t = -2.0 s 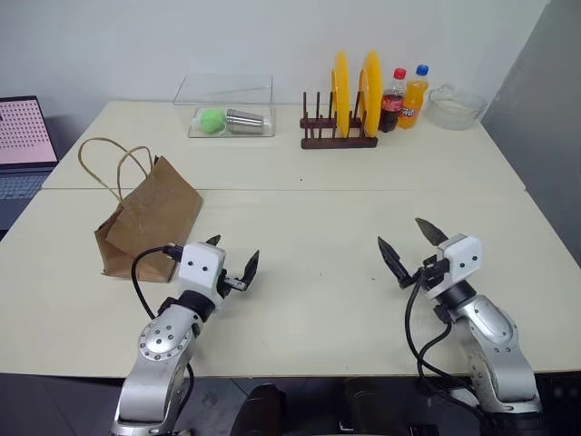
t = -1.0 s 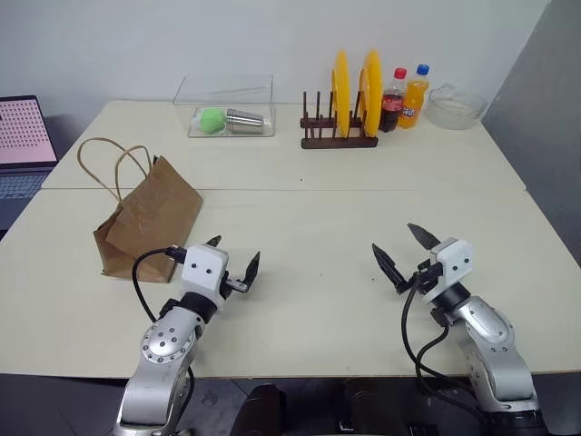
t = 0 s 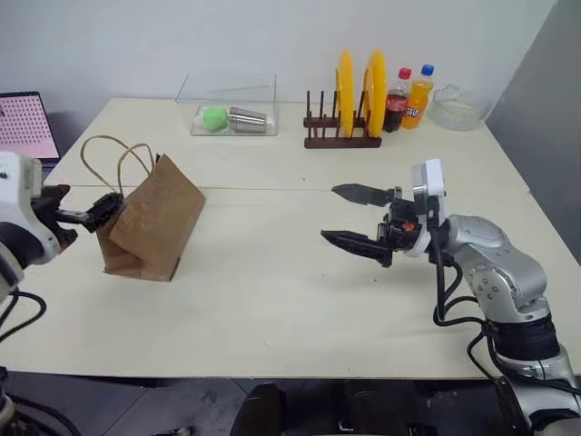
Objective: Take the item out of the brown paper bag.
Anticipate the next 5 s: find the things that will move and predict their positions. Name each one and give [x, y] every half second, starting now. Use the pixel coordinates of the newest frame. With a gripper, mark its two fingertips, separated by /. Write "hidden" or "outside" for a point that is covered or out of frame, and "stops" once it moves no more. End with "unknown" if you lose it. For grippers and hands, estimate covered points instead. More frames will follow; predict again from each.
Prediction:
brown paper bag: [150, 221] [150, 221] [147, 223] [168, 205] [227, 187] [299, 191] [317, 200] [319, 200] [318, 200] [312, 201] [306, 201]
left gripper: [69, 186]/[122, 195] [109, 199]/[156, 209] [136, 208]/[140, 212] [156, 179]/[160, 182] [213, 154]/[215, 158] [292, 158]/[294, 162] [314, 169]/[316, 173] [317, 169]/[319, 172] [317, 165]/[318, 174] [296, 155]/[297, 187] [255, 176]/[264, 207]
right gripper: [331, 189]/[320, 233] [324, 204]/[327, 262] [322, 210]/[330, 271] [329, 211]/[334, 269] [340, 222]/[337, 274] [360, 233]/[341, 276] [383, 234]/[351, 268] [386, 233]/[351, 265] [383, 232]/[347, 265] [383, 217]/[349, 250] [383, 172]/[359, 196]

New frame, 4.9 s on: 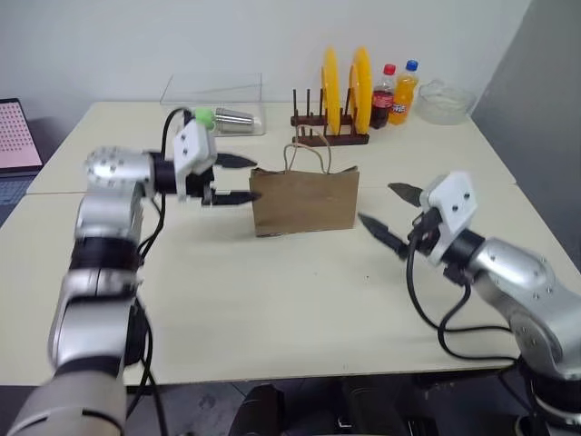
brown paper bag: [306, 201] [306, 201] [308, 207] [309, 232] [320, 250] [322, 253] [322, 253] [322, 253] [324, 245] [325, 235] [326, 226]
left gripper: [257, 163]/[261, 195] [250, 228]/[275, 253] [251, 261]/[275, 288] [254, 284]/[274, 314] [247, 265]/[263, 306] [309, 270]/[303, 317] [338, 279]/[325, 323] [354, 288]/[339, 326] [352, 269]/[344, 291] [348, 242]/[343, 252] [345, 207]/[343, 212]
right gripper: [388, 185]/[358, 213] [365, 121]/[363, 125] [349, 162]/[348, 167] [343, 209]/[343, 213] [345, 234]/[346, 238] [360, 285]/[360, 290] [374, 297]/[369, 320] [388, 296]/[376, 343] [365, 294]/[359, 340] [337, 288]/[335, 332] [326, 294]/[326, 319]

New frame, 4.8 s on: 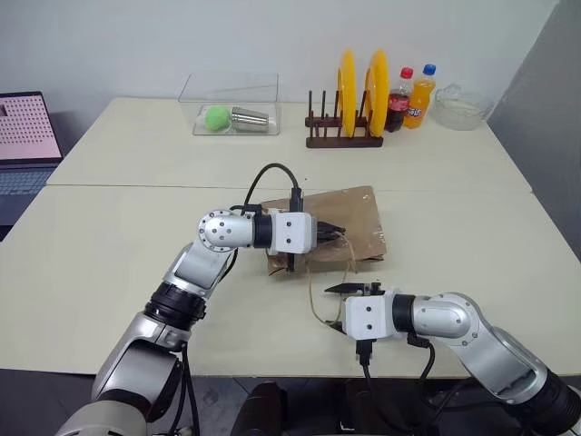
brown paper bag: [326, 231] [326, 219] [326, 208] [329, 199] [326, 210] [324, 215] [327, 215] [326, 211] [321, 206] [322, 203] [323, 202]
white jar with blue label: hidden hidden [329, 218] [327, 217] [326, 217] [325, 217] [325, 219] [326, 221] [319, 211] [356, 177] [417, 166]
left gripper: [346, 230]/[343, 234] [344, 173]/[343, 178] [342, 117]/[342, 123] [329, 91]/[330, 95] [341, 119]/[341, 124] [348, 129]/[348, 133] [352, 124]/[352, 129] [354, 123]/[354, 128] [343, 127]/[343, 132] [330, 130]/[330, 134] [323, 130]/[323, 135]
right gripper: [324, 291]/[325, 322] [328, 299]/[328, 316] [331, 307]/[331, 311] [332, 308]/[332, 312] [331, 301]/[331, 320] [330, 228]/[325, 251] [320, 208]/[318, 233] [318, 209]/[317, 234] [313, 199]/[313, 225] [355, 160]/[348, 196] [422, 149]/[407, 189]

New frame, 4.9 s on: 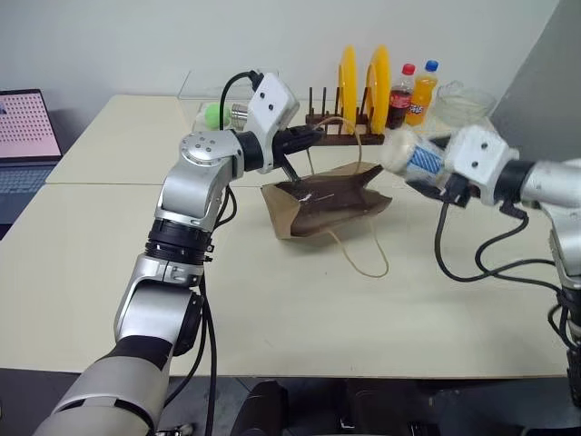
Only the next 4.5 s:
brown paper bag: [324, 202] [321, 201] [317, 199] [313, 193] [302, 190] [277, 188] [252, 186] [252, 186] [256, 186] [258, 186]
white jar with blue label: [417, 158] [417, 199] [418, 232] stops
left gripper: [323, 130]/[323, 134] [322, 131]/[322, 135] [318, 129]/[319, 135] [306, 118]/[310, 127] [279, 120]/[293, 140] [234, 143]/[259, 164] [188, 165]/[225, 189] [170, 172]/[211, 188] [160, 175]/[204, 186] [172, 197]/[218, 209]
right gripper: [422, 141]/[406, 182] [424, 183]/[411, 221] [421, 213]/[409, 250] [400, 198]/[381, 241] [384, 182]/[356, 224] [380, 179]/[349, 219] [376, 176]/[341, 213] [377, 179]/[341, 216] [377, 181]/[341, 219] [383, 186]/[346, 221]

